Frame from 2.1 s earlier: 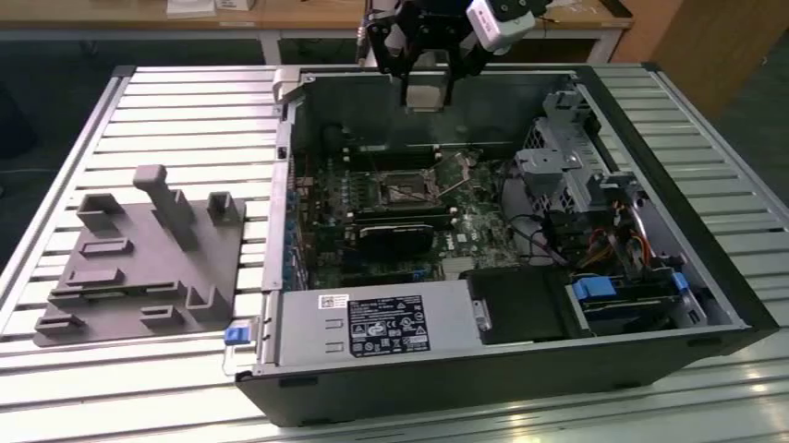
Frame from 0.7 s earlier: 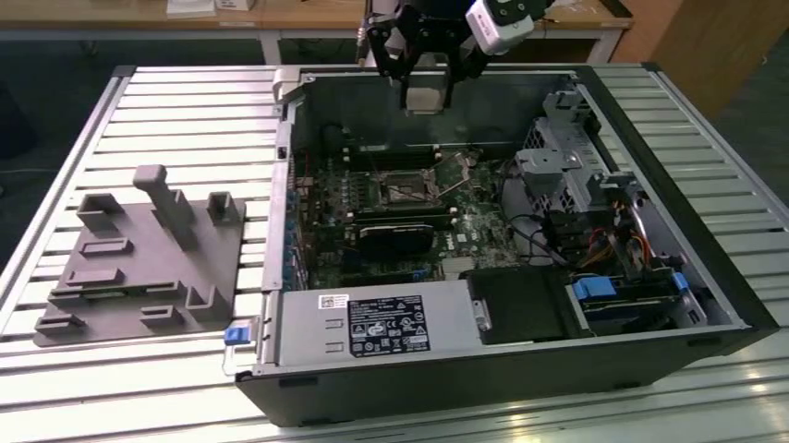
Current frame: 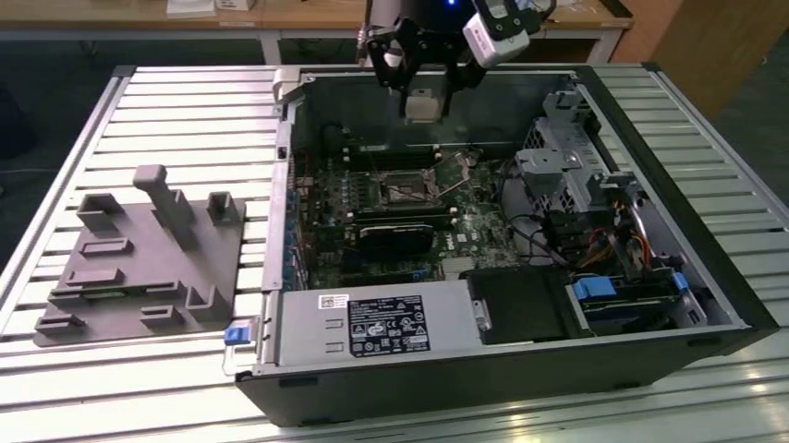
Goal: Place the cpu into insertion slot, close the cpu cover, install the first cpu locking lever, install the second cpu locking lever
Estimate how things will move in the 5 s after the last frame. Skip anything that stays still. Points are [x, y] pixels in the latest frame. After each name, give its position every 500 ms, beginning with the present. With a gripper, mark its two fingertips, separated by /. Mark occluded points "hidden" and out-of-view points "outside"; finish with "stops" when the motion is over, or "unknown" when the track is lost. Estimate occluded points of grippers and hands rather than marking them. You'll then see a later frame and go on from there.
silver square CPU: [423, 110] [422, 114] [421, 119] [420, 125] [420, 129] [419, 134] [419, 140] [418, 144] [417, 148] [417, 151] [417, 155]
gripper: [439, 122]/[404, 122] [438, 127]/[404, 127] [437, 131]/[403, 131] [435, 136]/[403, 136] [435, 140]/[402, 140] [434, 145]/[402, 145] [433, 149]/[402, 150] [432, 154]/[401, 154] [431, 159]/[400, 159] [431, 162]/[400, 163] [430, 165]/[399, 166]

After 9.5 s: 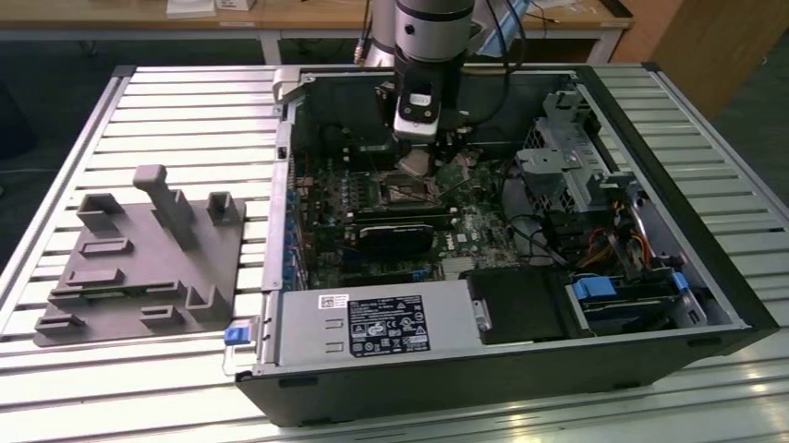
gripper: [431, 179]/[407, 164] [430, 180]/[408, 163] [429, 181]/[410, 163] [429, 182]/[411, 163] [428, 183]/[412, 163] [427, 185]/[414, 164] [426, 186]/[415, 164] [425, 187]/[416, 165] [423, 189]/[417, 167] stops

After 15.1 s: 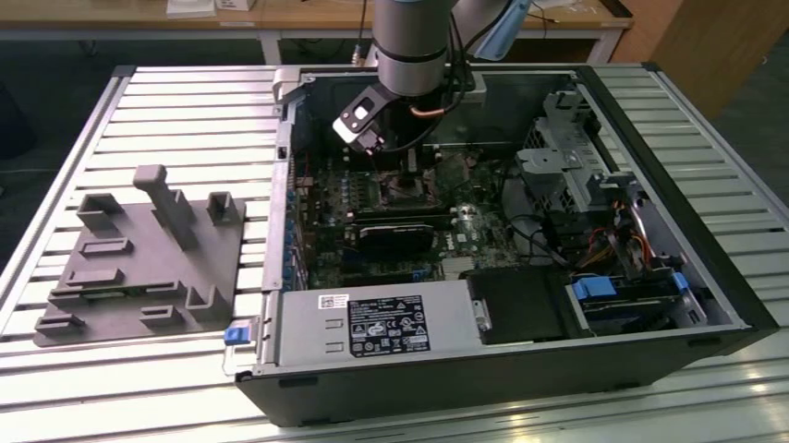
gripper: [407, 190]/[407, 190] [407, 190]/[407, 190] [407, 191]/[407, 191] [407, 192]/[407, 192] [407, 192]/[407, 192] [407, 191]/[407, 191] [408, 186]/[408, 186] [409, 180]/[409, 179] [410, 172]/[410, 172] stops

